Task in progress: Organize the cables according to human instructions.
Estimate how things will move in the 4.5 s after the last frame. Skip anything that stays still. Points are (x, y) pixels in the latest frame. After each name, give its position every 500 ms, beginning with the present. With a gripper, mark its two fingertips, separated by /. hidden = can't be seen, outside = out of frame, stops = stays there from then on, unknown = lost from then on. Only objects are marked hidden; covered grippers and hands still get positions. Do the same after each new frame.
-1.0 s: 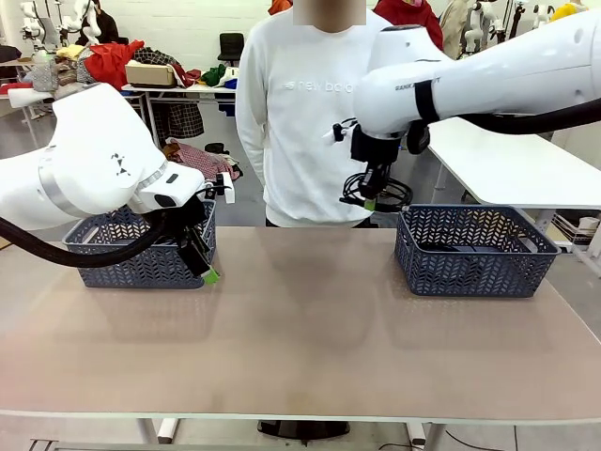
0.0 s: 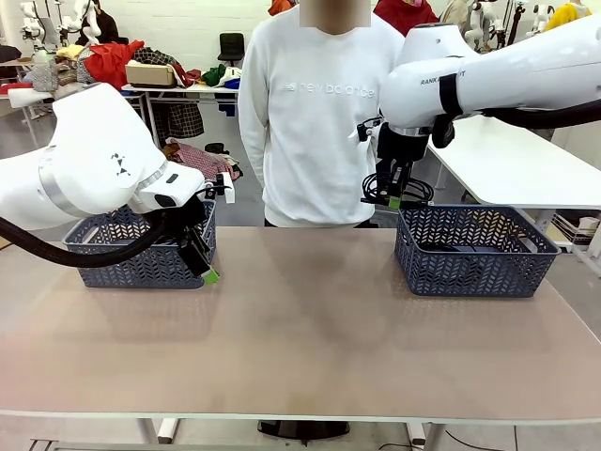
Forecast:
coiled black cable: (397, 192) (404, 192) (435, 196) (447, 201) (452, 205) (456, 211) (455, 232) (454, 257) stops
robot's right gripper: (397, 204)/(395, 207) (402, 203)/(401, 205) (438, 207)/(437, 209) (451, 219)/(450, 222) (456, 221)/(456, 224) (460, 228)/(460, 231) (462, 232)/(462, 239) (465, 229)/(466, 247) (469, 226)/(469, 248) (469, 226)/(470, 250)

